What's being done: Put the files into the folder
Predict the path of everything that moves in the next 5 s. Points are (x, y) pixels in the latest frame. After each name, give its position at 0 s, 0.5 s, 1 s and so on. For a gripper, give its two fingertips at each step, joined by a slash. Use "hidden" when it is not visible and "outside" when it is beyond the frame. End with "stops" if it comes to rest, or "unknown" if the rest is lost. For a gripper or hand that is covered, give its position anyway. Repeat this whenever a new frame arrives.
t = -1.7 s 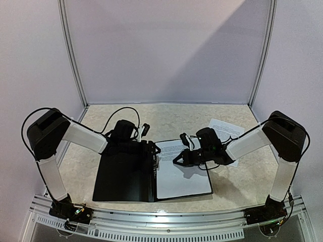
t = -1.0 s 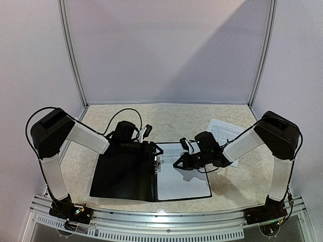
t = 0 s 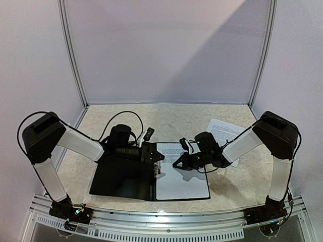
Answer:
robot's left gripper: (160, 157)/(164, 158) (160, 147)/(166, 148) (132, 129)/(143, 129) (122, 142)/(132, 141) (121, 145)/(131, 144) (122, 146)/(132, 146) (131, 153)/(140, 152) (146, 157)/(154, 155) (148, 148)/(158, 146) (152, 150)/(162, 148) (155, 151)/(163, 149)
robot's right gripper: (174, 165)/(174, 165) (172, 164)/(174, 165) (154, 146)/(160, 148) (151, 158)/(157, 161) (148, 163)/(153, 166) (149, 166)/(150, 167) (153, 169)/(154, 169) (158, 175)/(159, 175) (155, 164)/(158, 166) (174, 149)/(178, 152) (182, 153)/(186, 156)

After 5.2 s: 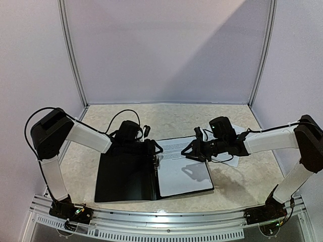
robot's left gripper: (154, 152)/(162, 150) (157, 148)/(163, 146) (152, 139)/(159, 137) (138, 139)/(148, 137) (137, 141)/(146, 138) (137, 141)/(146, 139) (143, 152)/(149, 151) (150, 158)/(155, 157) (152, 159)/(156, 158) (155, 158)/(157, 158) (158, 158)/(159, 157)
robot's right gripper: (182, 153)/(186, 156) (182, 153)/(186, 156) (164, 150)/(171, 155) (150, 157)/(156, 161) (148, 162)/(152, 164) (150, 166)/(151, 167) (153, 168)/(154, 168) (154, 168)/(154, 168) (154, 168)/(154, 169) (158, 172)/(158, 172) (163, 178)/(164, 178)

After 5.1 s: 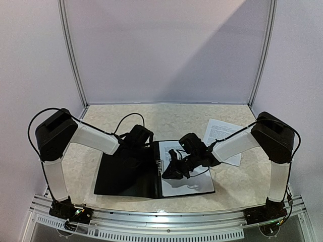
robot's left gripper: (158, 158)/(159, 157) (158, 158)/(159, 158) (158, 158)/(160, 158) (159, 158)/(160, 158) (159, 158)/(160, 158) (159, 157)/(159, 157) (159, 157)/(159, 157) (157, 158)/(161, 157) (151, 152)/(157, 150) (145, 153)/(152, 152) (144, 153)/(151, 152)
robot's right gripper: (162, 177)/(164, 177) (157, 163)/(161, 166) (158, 157)/(162, 161) (157, 159)/(160, 162) (158, 160)/(159, 161) (158, 163)/(159, 164) (156, 164)/(158, 167) (158, 161)/(161, 164) (157, 157)/(162, 163) (153, 158)/(158, 163) (153, 161)/(157, 164)

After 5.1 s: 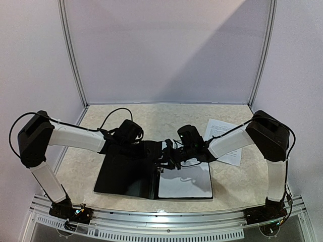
black folder: (155, 168) (155, 168) (156, 169) (156, 169) (158, 170) (159, 171) (159, 170) (155, 172) (151, 175) stops
white printed sheet: (185, 169) (185, 169) (185, 170) (186, 170) (188, 171) (190, 172) (189, 172) (185, 173) (182, 176) stops
robot's left gripper: (144, 154)/(150, 153) (145, 154)/(151, 152) (152, 158)/(158, 157) (159, 159)/(163, 158) (162, 160)/(163, 160) (163, 160)/(163, 160) (163, 160)/(163, 160) (159, 161)/(159, 161) (155, 163)/(155, 163) (156, 151)/(161, 149) (132, 143)/(144, 143)
robot's right gripper: (153, 161)/(156, 164) (154, 164)/(155, 166) (157, 168)/(158, 169) (158, 169)/(158, 170) (161, 172)/(162, 173) (162, 178)/(162, 178) (164, 184)/(164, 184) (157, 174)/(161, 177) (164, 161)/(170, 163) (173, 162)/(180, 165) (201, 167)/(214, 170)

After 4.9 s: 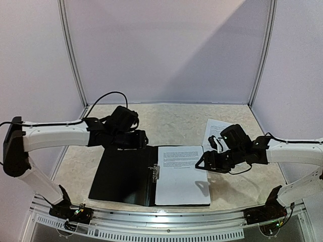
black folder: (151, 174) (149, 174) (147, 173) (145, 172) stops
white printed sheet: (182, 175) (180, 173) (177, 169) (175, 167) stops
robot's left gripper: (135, 141)/(148, 141) (129, 157)/(141, 160) (124, 158)/(136, 161) (119, 159)/(132, 159) (125, 161)/(135, 159) (132, 163)/(140, 161) (130, 157)/(137, 154) (128, 157)/(135, 154) stops
robot's right gripper: (196, 166)/(208, 169) (200, 171)/(215, 174) (180, 156)/(193, 159) (172, 147)/(188, 150) (187, 139)/(205, 140) (162, 151)/(172, 153) (145, 161)/(152, 164) (141, 162)/(145, 165) (141, 165)/(143, 166) (139, 165)/(142, 167) (141, 168)/(142, 169)

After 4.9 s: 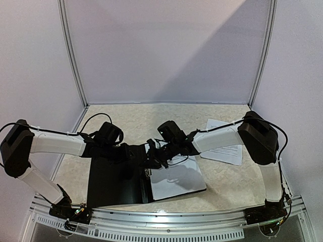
black folder: (144, 172) (143, 171) (142, 170) (142, 170) (145, 170) (149, 169) (151, 168) (153, 167) stops
white printed sheet: (174, 167) (172, 163) (171, 160) (171, 159) (174, 160) (178, 162) (180, 162) (181, 161) (182, 162) stops
robot's left gripper: (127, 158)/(134, 156) (130, 159)/(136, 157) (140, 162)/(145, 160) (141, 163)/(145, 162) (145, 162)/(147, 161) (149, 160)/(150, 160) (151, 159)/(152, 159) stops
robot's right gripper: (140, 166)/(141, 167) (144, 172)/(144, 172) (145, 173)/(145, 173) (145, 173)/(145, 173) (149, 174)/(150, 174) (154, 173)/(154, 173) (158, 171)/(158, 171) (160, 171)/(160, 171) (161, 173)/(161, 173) (158, 174)/(158, 174) (157, 173)/(158, 173)

